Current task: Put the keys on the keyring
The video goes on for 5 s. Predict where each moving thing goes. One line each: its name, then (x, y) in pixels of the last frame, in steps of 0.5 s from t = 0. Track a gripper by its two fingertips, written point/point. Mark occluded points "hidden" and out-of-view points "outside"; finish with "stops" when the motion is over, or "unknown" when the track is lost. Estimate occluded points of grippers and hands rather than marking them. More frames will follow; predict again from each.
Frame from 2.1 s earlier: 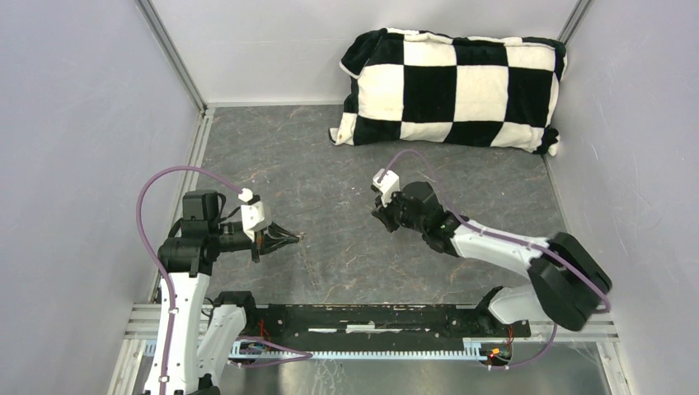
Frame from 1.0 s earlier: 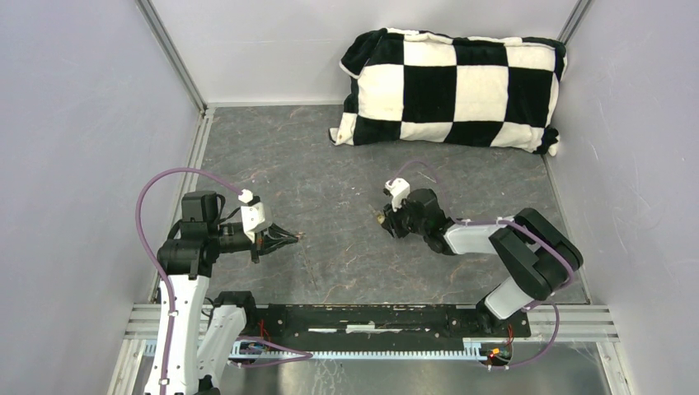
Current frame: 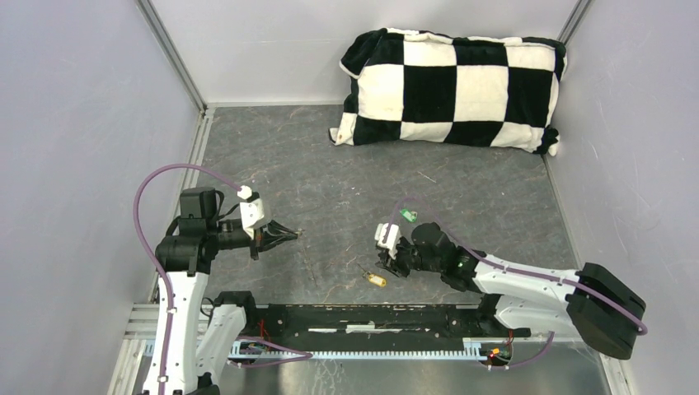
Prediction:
key with yellow tag: (374, 278) hidden hidden hidden (363, 283) (356, 272) (363, 250) (350, 249) (335, 248) hidden hidden
robot's right gripper: (376, 264)/(378, 257) (376, 281)/(374, 272) (371, 281)/(369, 273) (365, 276)/(365, 276) (360, 279)/(360, 279) (353, 270)/(353, 270) (362, 244)/(362, 244) (357, 237)/(357, 237) (334, 241)/(334, 241) (304, 238)/(304, 238) (293, 232)/(293, 232)

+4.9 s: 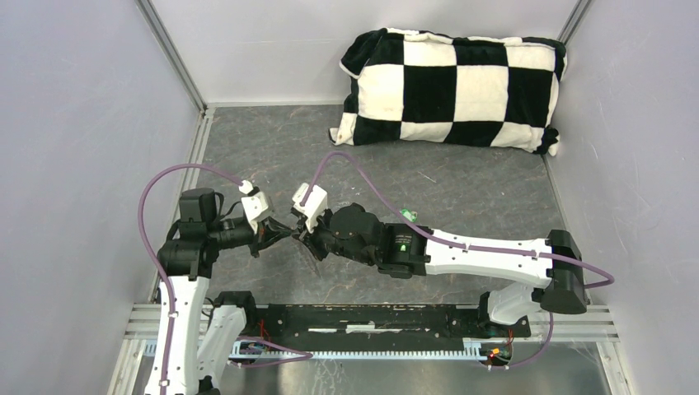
robot's right gripper: (293, 232)/(293, 232) (289, 228)/(289, 228) (289, 226)/(289, 226) (302, 228)/(302, 228) (292, 231)/(292, 231) (287, 226)/(287, 226) (288, 224)/(288, 224) (286, 223)/(286, 223) (287, 220)/(287, 220) (289, 216)/(289, 216) (295, 218)/(295, 218)

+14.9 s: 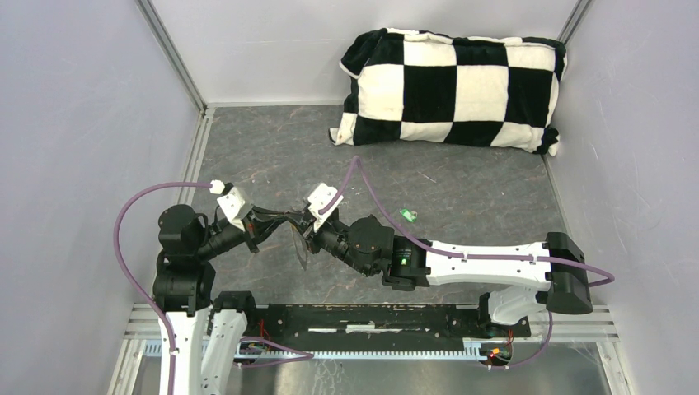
key with yellow tag: (293, 223) (293, 224) (292, 223) (295, 224) (307, 220) hidden hidden (369, 266) (370, 268) (371, 264) (371, 262)
robot's right gripper: (286, 212)/(286, 212) (287, 209)/(287, 209) (289, 207)/(289, 207) (294, 204)/(294, 204) (305, 206)/(305, 206) (356, 225)/(356, 225) (378, 253)/(378, 253) (360, 253)/(368, 245) (366, 261)/(374, 245) (369, 253)/(370, 242) (368, 258)/(368, 250)

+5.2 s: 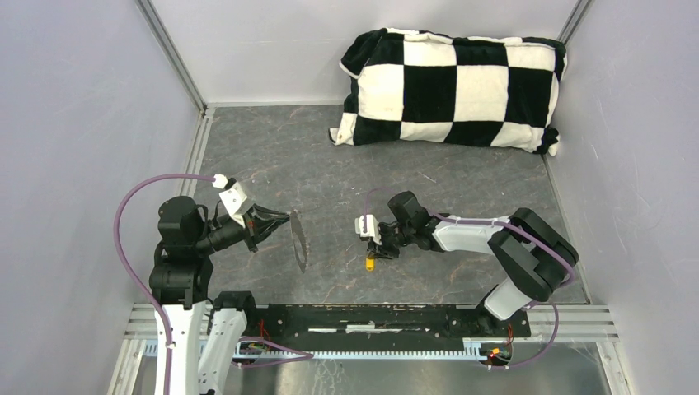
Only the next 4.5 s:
key with yellow tag: (371, 262) (372, 261) (372, 261) (374, 262) (375, 262) (374, 261) (373, 260) (324, 255) (300, 246) (292, 240)
robot's right gripper: (369, 256)/(368, 251) (368, 255)/(367, 250) (370, 253)/(370, 249) (373, 252)/(373, 242) (375, 256)/(375, 247) (373, 252)/(373, 252) (375, 251)/(375, 251) (325, 252)/(325, 252) (301, 241)/(301, 241) (289, 230)/(289, 230)

